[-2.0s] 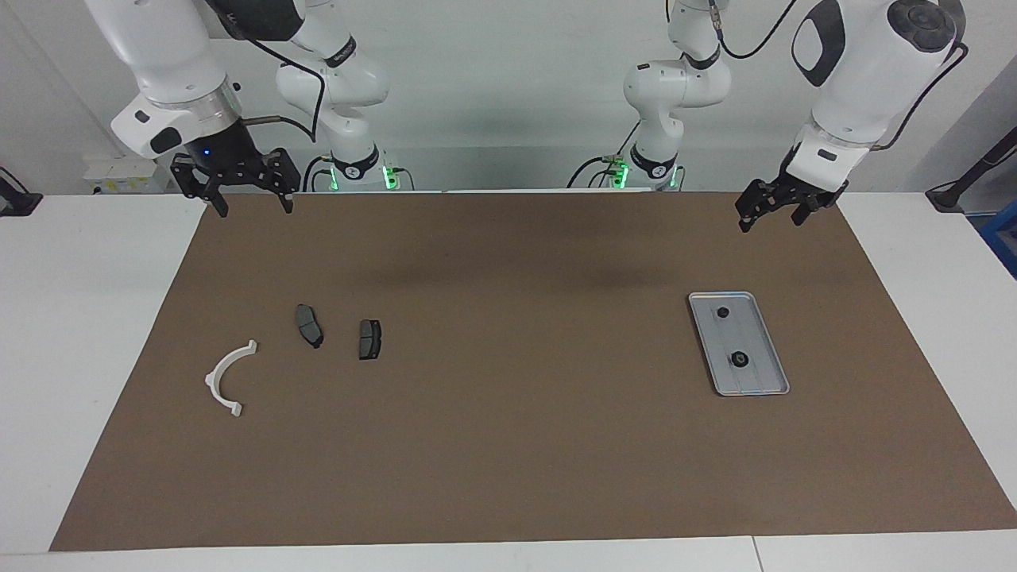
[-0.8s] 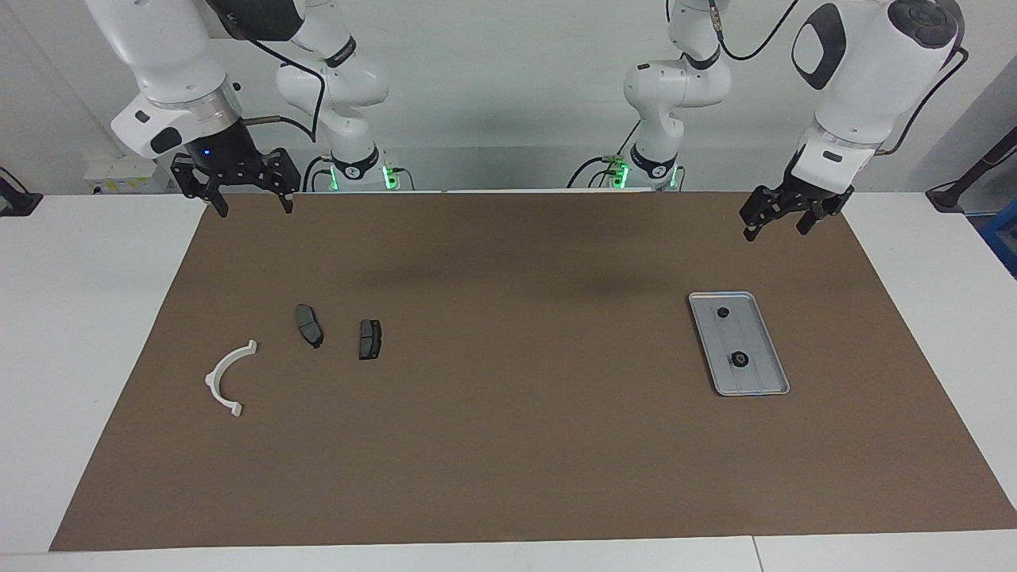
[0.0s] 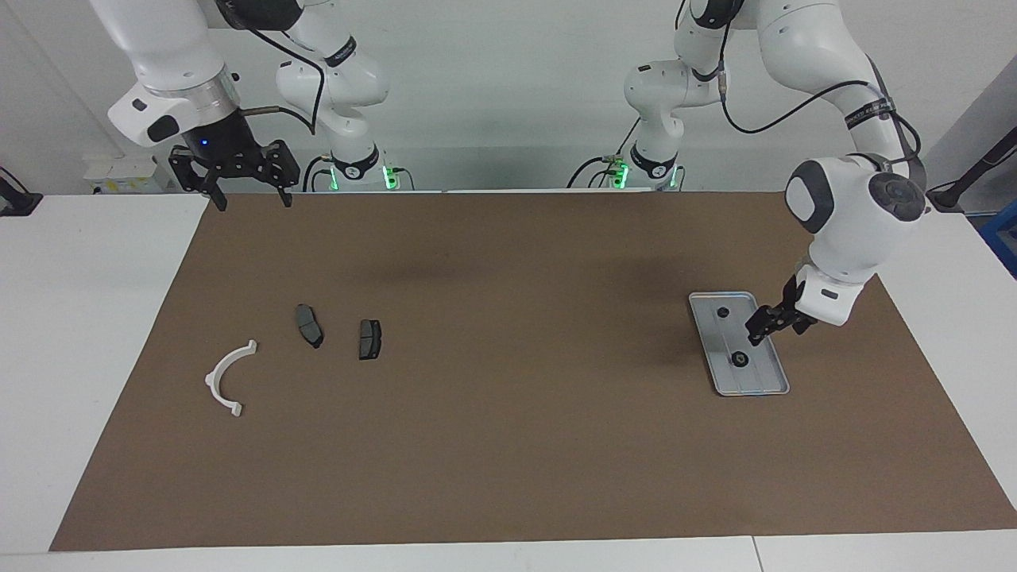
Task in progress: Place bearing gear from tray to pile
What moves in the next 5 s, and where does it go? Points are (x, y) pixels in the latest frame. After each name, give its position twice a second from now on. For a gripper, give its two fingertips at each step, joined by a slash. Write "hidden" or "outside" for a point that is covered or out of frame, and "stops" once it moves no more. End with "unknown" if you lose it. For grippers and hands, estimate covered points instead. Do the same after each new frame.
larger black bearing gear: (739, 359) (739, 359) (739, 359) (739, 359) (738, 359) (715, 354) (601, 347) (568, 340) stops
robot's left gripper: (757, 341)/(798, 330) (733, 360)/(765, 347) (728, 363)/(757, 351) (728, 365)/(754, 354) (732, 364)/(749, 357) (719, 360)/(731, 353) (600, 353)/(611, 344) (563, 346)/(575, 338) (558, 348)/(574, 337) (629, 335)/(666, 317) (713, 321)/(752, 311)
robot's right gripper: (225, 207)/(286, 203) (223, 204)/(284, 200) (223, 204)/(284, 200) (223, 203)/(284, 200) (224, 204)/(285, 201) (245, 241)/(302, 236) (257, 263)/(311, 258) (261, 263)/(315, 259) (311, 272)/(362, 271) (367, 288)/(415, 291) (453, 297)/(495, 308)

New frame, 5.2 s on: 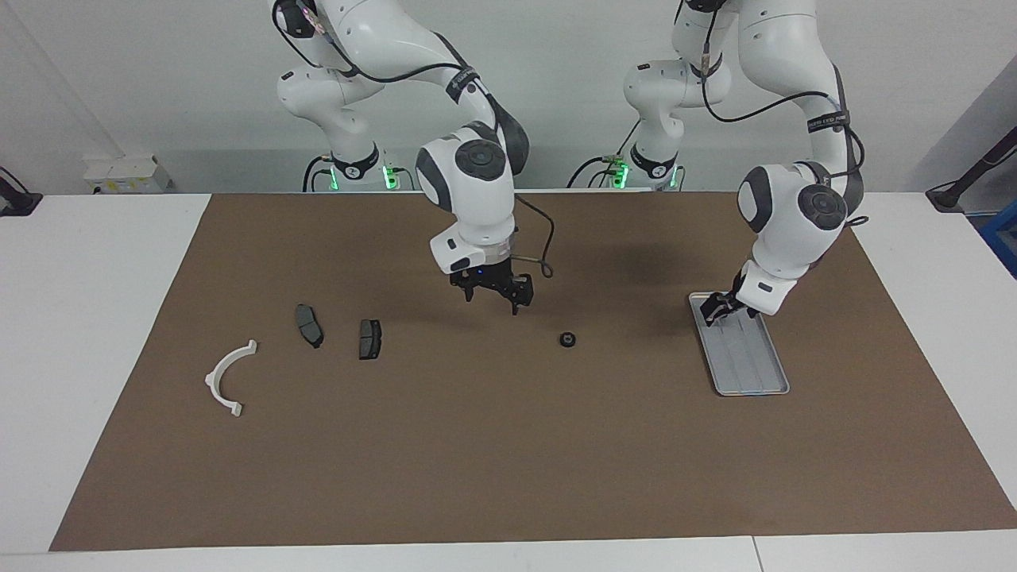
larger black bearing gear: (567, 340) (567, 340) (567, 340) (567, 340) (567, 340) (567, 340) (507, 334) (435, 326) (368, 355) (324, 397) (325, 413)
smaller black bearing gear: (723, 313) (723, 313) (723, 313) (723, 313) (731, 304) (725, 305) (690, 308) (653, 312) (579, 315) (519, 319) (525, 319)
robot's left gripper: (710, 324)/(749, 316) (711, 320)/(743, 314) (716, 322)/(739, 317) (724, 321)/(731, 319) (732, 310)/(740, 307) (725, 310)/(733, 307) (716, 310)/(723, 308) (680, 320)/(687, 317) (539, 322)/(546, 319) (519, 325)/(526, 321) (525, 330)/(538, 323)
robot's right gripper: (472, 300)/(514, 312) (529, 316)/(570, 328) (543, 321)/(583, 331) (541, 330)/(579, 339) (547, 338)/(580, 347) (559, 343)/(574, 347) (545, 347)/(560, 351) (438, 333)/(457, 335) (319, 360)/(340, 358) (317, 403)/(335, 401) (314, 418)/(332, 416)

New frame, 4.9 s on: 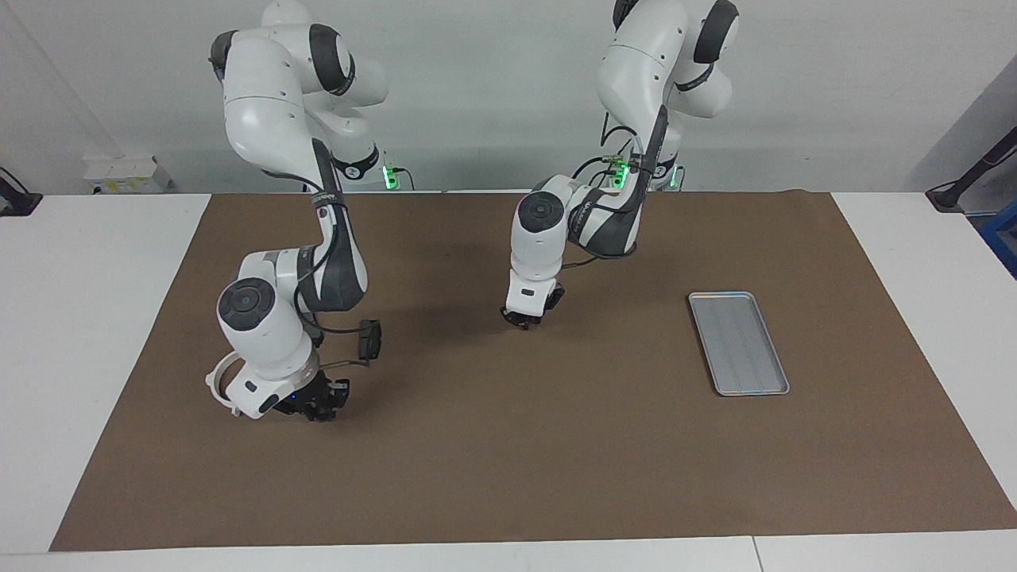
smaller black bearing gear: (524, 319) (526, 316) (526, 316) (526, 316) (526, 316) (526, 316) (526, 316) (526, 316) (525, 316) (522, 316) (445, 339)
robot's left gripper: (524, 328)/(534, 323) (578, 337)/(614, 316) (705, 291)/(746, 273) (729, 242)/(771, 225) (735, 236)/(779, 223) (743, 246)/(788, 236) (738, 249)/(783, 239) (741, 233)/(787, 225) (743, 226)/(789, 218) (728, 225)/(776, 219) (732, 225)/(780, 218)
robot's right gripper: (313, 417)/(331, 415) (318, 420)/(340, 417) (336, 385)/(385, 381) (458, 314)/(505, 322) (512, 299)/(555, 308) (508, 311)/(548, 320) (504, 314)/(543, 324) (502, 310)/(542, 318) (506, 312)/(535, 318) (516, 316)/(526, 318) (483, 320)/(494, 322)

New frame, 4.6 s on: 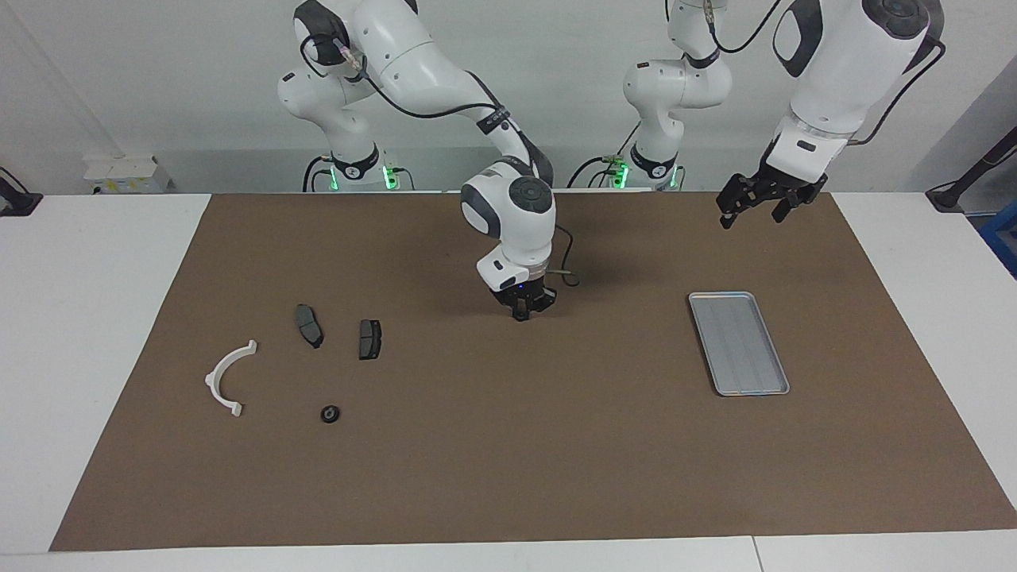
smaller black bearing gear: (521, 316) (433, 342) (346, 369) (300, 402) (290, 420) stops
robot's right gripper: (516, 316)/(526, 318) (469, 321)/(480, 323) (342, 365)/(355, 364) (292, 400)/(305, 397) (280, 423)/(293, 420) (268, 425)/(310, 414) (261, 421)/(311, 407) (257, 417)/(308, 403) (238, 374)/(294, 361) (219, 259)/(280, 251) (224, 210)/(283, 205)

